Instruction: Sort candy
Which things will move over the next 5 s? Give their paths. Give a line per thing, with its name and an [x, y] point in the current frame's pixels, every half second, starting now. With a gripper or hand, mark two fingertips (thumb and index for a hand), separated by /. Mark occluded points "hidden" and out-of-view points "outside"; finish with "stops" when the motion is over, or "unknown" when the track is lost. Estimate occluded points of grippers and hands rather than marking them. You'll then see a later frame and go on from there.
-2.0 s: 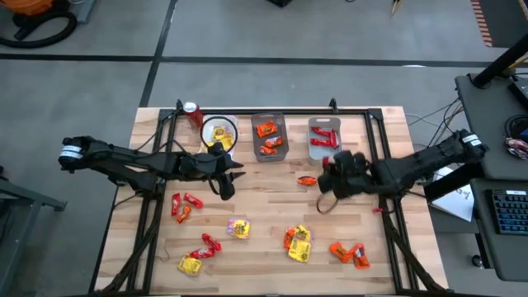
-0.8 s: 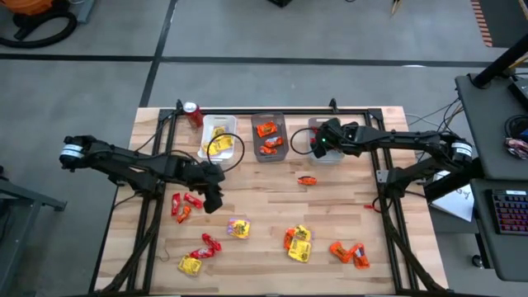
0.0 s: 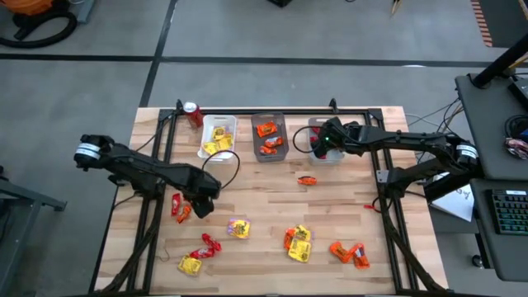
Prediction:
red wrapped candy: hidden hidden [186, 197] [217, 195] [248, 193] [268, 192] [270, 190] [288, 172] hidden hidden hidden
robot's left gripper: [194, 196]/[198, 203] [193, 197]/[196, 204] [197, 198]/[197, 199] [239, 193]/[239, 193] [262, 190]/[262, 190] [272, 191]/[272, 191] [273, 190]/[273, 190] [265, 183]/[265, 190] [243, 184]/[244, 191] [241, 186]/[242, 193] [240, 191]/[241, 198]
robot's right gripper: [323, 138]/[331, 134] [322, 139]/[329, 135] [320, 141]/[327, 137] [307, 151]/[313, 145] [276, 194]/[277, 182] [265, 199]/[266, 188] [265, 191]/[266, 188] [275, 177]/[275, 175] [325, 146]/[326, 146] stops

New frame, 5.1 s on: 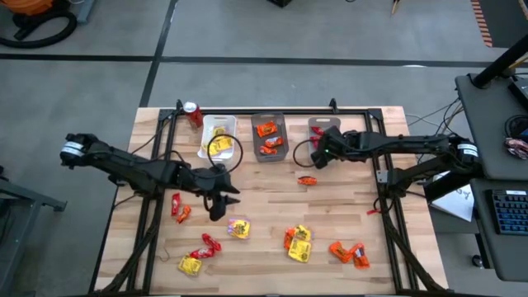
yellow candy packet: [238, 228] [238, 228] [238, 227] [237, 226] [234, 216] [226, 160] [216, 135] [217, 132] [219, 134] stops
robot's left gripper: [239, 194]/[239, 201] [236, 215]/[233, 228] [236, 224]/[234, 236] [234, 228]/[234, 232] [231, 227]/[231, 227] [225, 169]/[226, 169] [209, 136]/[210, 136] [213, 134]/[214, 134] [212, 134]/[216, 137] [225, 145]/[228, 149] [234, 166]/[237, 171]
robot's right gripper: [323, 150]/[330, 146] [315, 152]/[321, 147] [313, 156]/[320, 151] [312, 156]/[319, 150] [312, 156]/[319, 151] [311, 156]/[318, 150] [311, 155]/[317, 150] [311, 155]/[317, 150] [311, 156]/[317, 150] [313, 181]/[314, 172] [310, 190]/[311, 182]

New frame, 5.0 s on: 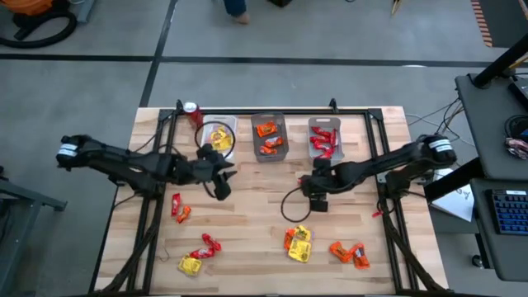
orange wrapped candy: [307, 181] hidden hidden hidden [307, 181] hidden [288, 172] [279, 155] [271, 146] stops
robot's left gripper: [234, 166]/[237, 171] [235, 173]/[237, 179] [238, 176]/[240, 181] [238, 178]/[240, 183] [239, 178]/[241, 183] [239, 178]/[241, 184] [239, 183]/[241, 189] [220, 195]/[222, 200] [194, 192]/[198, 196] [191, 191]/[195, 194] [178, 190]/[184, 192]
robot's right gripper: [310, 190]/[311, 182] [311, 185]/[312, 180] [310, 185]/[310, 185] [303, 183]/[303, 183] [307, 189]/[308, 181] [306, 188]/[307, 185] [299, 183]/[300, 183] [279, 157]/[279, 156] [275, 140]/[275, 139] [272, 144]/[272, 139] [270, 148]/[271, 142]

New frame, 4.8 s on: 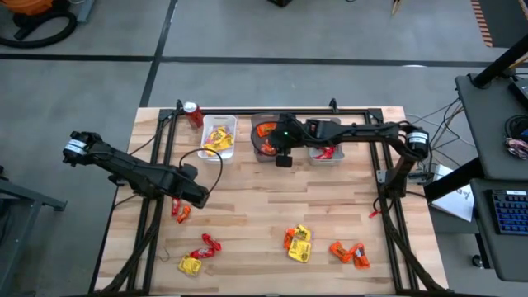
red wrapped candy: [176, 204] [176, 204] [176, 204] [176, 204] [177, 205] hidden [249, 197] [262, 201] [265, 202] [268, 203] hidden
robot's left gripper: [186, 189]/[191, 192] [176, 191]/[181, 193] [172, 198]/[177, 200] [174, 200]/[179, 202] [180, 201]/[181, 202] [212, 189]/[212, 189] [256, 198]/[256, 198] [267, 203]/[267, 203] [267, 201]/[266, 205] [263, 196]/[262, 202] [247, 191]/[248, 202]
robot's right gripper: [272, 145]/[272, 139] [269, 152]/[270, 146] [271, 154]/[271, 148] [272, 155]/[272, 149] [272, 157]/[272, 151] [282, 173]/[281, 167] [266, 199]/[265, 192] [262, 208]/[261, 201] [262, 207]/[261, 205] [262, 206]/[262, 205] [292, 164]/[292, 163]

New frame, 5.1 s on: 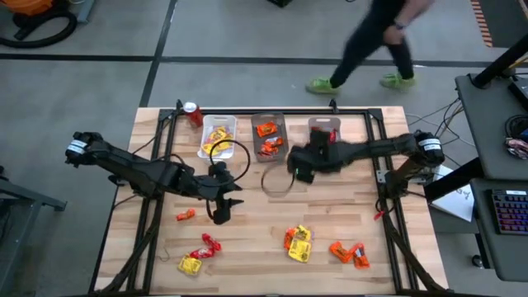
passerby's hand: [385, 39]/[389, 43] [257, 5]/[262, 9] outside outside outside outside outside outside outside outside outside
robot's left gripper: [242, 190]/[243, 201] [234, 189]/[236, 199] [234, 187]/[236, 197] [213, 195]/[217, 204] [194, 202]/[200, 210] [189, 207]/[194, 215] [192, 210]/[194, 215] [198, 212]/[199, 212] [248, 204]/[248, 204] [274, 172]/[274, 172] [269, 128]/[269, 128]
robot's right gripper: [304, 152]/[305, 151] [325, 123]/[326, 121] [324, 125]/[326, 123] [309, 148]/[311, 146] [306, 176]/[307, 173] [306, 182]/[306, 179] [305, 182]/[306, 178] [306, 182]/[307, 178] [314, 190]/[315, 187] [322, 201]/[323, 197] [319, 201]/[320, 198]

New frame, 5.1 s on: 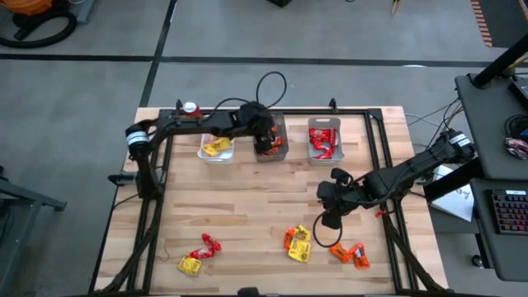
yellow candy packet: [302, 236] [302, 236] [302, 236] [302, 236] [300, 235] [299, 235] [297, 223] [290, 200] [283, 189] [282, 187] [280, 182]
orange wrapped candy: [289, 238] [289, 238] [289, 238] [289, 238] [288, 237] [287, 236] [285, 231] [281, 224] stops
robot's left gripper: [267, 127]/[268, 127] [267, 128]/[268, 131] [269, 135]/[270, 141] [269, 165]/[270, 172] [255, 180]/[255, 187] [252, 182]/[253, 189] [260, 185]/[260, 192] [269, 191]/[268, 202] [277, 187]/[277, 198] [281, 191]/[281, 192] [271, 179]/[271, 179]
robot's right gripper: [319, 201]/[320, 198] [317, 199]/[318, 196] [316, 200]/[317, 196] [313, 213]/[314, 210] [310, 233]/[311, 225] [307, 236]/[307, 230] [307, 222]/[307, 222] [299, 192]/[299, 192] [294, 187]/[294, 187] [292, 187]/[292, 187] [292, 184]/[295, 177]

